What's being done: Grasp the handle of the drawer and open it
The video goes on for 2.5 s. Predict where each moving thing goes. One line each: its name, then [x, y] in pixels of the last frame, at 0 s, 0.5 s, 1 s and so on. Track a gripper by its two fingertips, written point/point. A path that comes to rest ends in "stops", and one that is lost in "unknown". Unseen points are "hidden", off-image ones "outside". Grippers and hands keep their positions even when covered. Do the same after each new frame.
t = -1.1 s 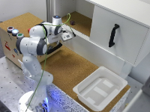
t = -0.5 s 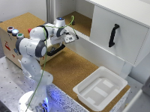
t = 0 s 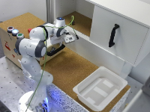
gripper: [61, 45]/[61, 45] [61, 44]/[61, 44] [61, 44]/[61, 44] [60, 43]/[60, 43] [60, 41]/[60, 41] [58, 36]/[58, 36]

